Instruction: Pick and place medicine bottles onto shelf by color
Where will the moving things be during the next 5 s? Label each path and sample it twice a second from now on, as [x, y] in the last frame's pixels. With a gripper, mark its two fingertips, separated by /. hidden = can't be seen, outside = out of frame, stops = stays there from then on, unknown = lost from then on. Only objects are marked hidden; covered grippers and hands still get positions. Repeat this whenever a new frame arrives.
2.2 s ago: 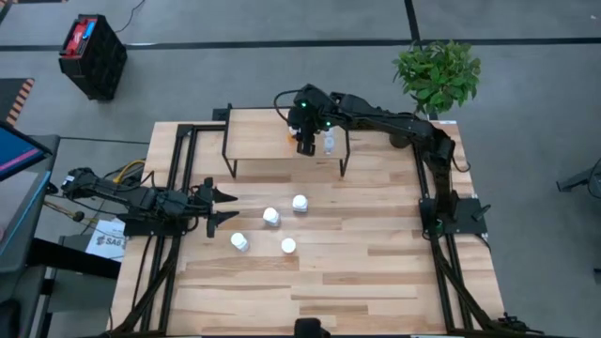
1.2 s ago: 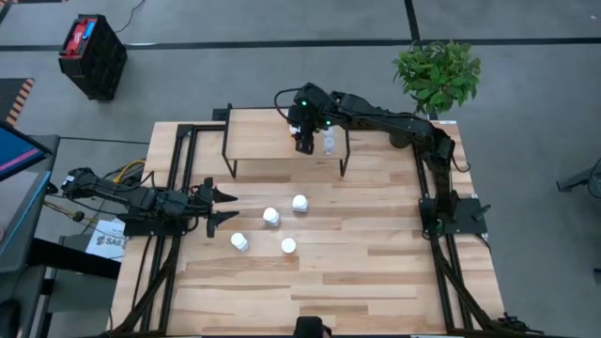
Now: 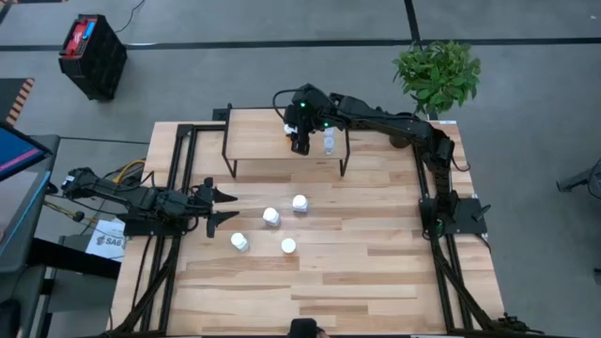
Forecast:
robot's right gripper: [286, 136]/[290, 121] [289, 136]/[294, 120] [284, 140]/[287, 120] [300, 150]/[302, 131] [304, 145]/[306, 130] [300, 141]/[302, 129] [299, 154]/[301, 140] [288, 223]/[285, 208] [275, 257]/[272, 234] [280, 260]/[277, 238] [285, 255]/[287, 233]

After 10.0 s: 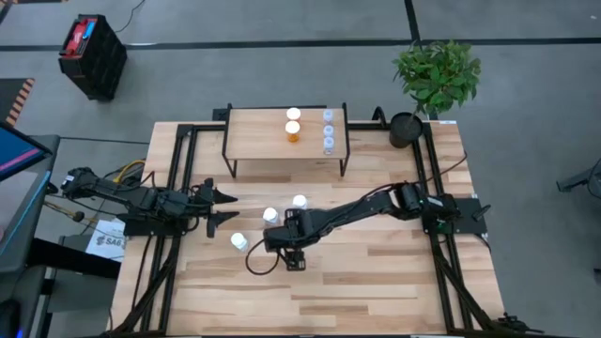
robot's right gripper: [291, 252]/[291, 233] [296, 248]/[296, 235] [291, 241]/[290, 228] [285, 185]/[285, 172] [289, 155]/[289, 142] [290, 151]/[291, 136] [289, 151]/[290, 135] [288, 151]/[290, 134] [285, 150]/[287, 130] [277, 155]/[278, 135] [327, 198]/[328, 177]

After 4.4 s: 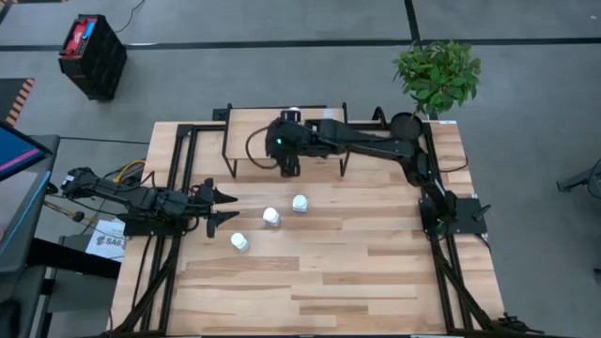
robot's left gripper: [238, 200]/[240, 212] [238, 200]/[240, 212] [238, 200]/[240, 212] [232, 212]/[230, 226] [236, 223]/[232, 237] [237, 225]/[234, 244] [240, 228]/[237, 246] [244, 234]/[240, 251] [243, 235]/[242, 250] [244, 236]/[236, 250] [259, 229]/[248, 239]
robot's right gripper: [278, 151]/[279, 130] [321, 193]/[322, 172] [368, 218]/[374, 198] [351, 237]/[356, 217] [344, 225]/[353, 209] [348, 226]/[356, 209] stops

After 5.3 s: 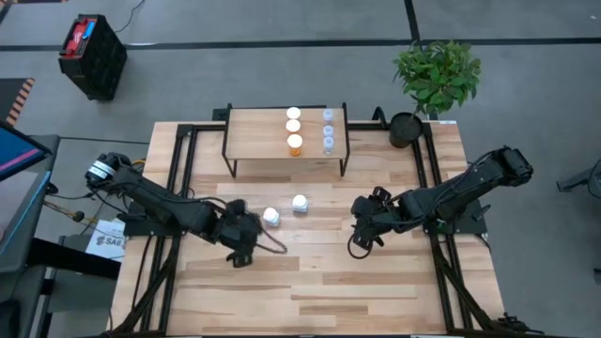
robot's left gripper: [254, 227]/[256, 243] [235, 221]/[247, 230] [233, 216]/[246, 225] [233, 217]/[246, 226] [234, 219]/[247, 229] [239, 220]/[246, 230] [238, 222]/[237, 231] [243, 218]/[235, 224] [247, 214]/[235, 220] [257, 223]/[246, 237] [232, 224]/[236, 241]

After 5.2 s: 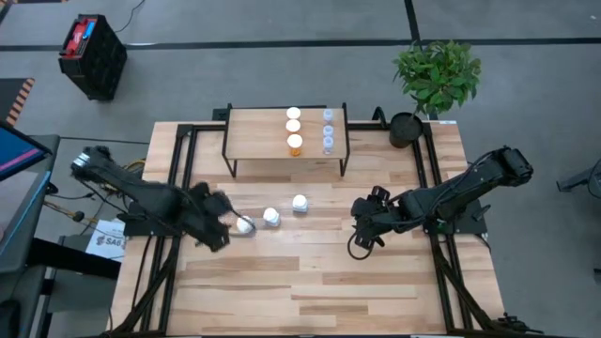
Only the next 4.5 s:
white medicine bottle: [245, 225] [245, 225] hidden hidden hidden [253, 115] [255, 115] [260, 115] [265, 115] [266, 119]
robot's left gripper: [225, 209]/[232, 224] [232, 208]/[241, 222] [239, 214]/[249, 229] [242, 216]/[250, 230] [243, 211]/[247, 219] [242, 120]/[246, 129] [255, 110]/[255, 118] [259, 114]/[258, 121] [261, 105]/[261, 120] [263, 104]/[261, 119]

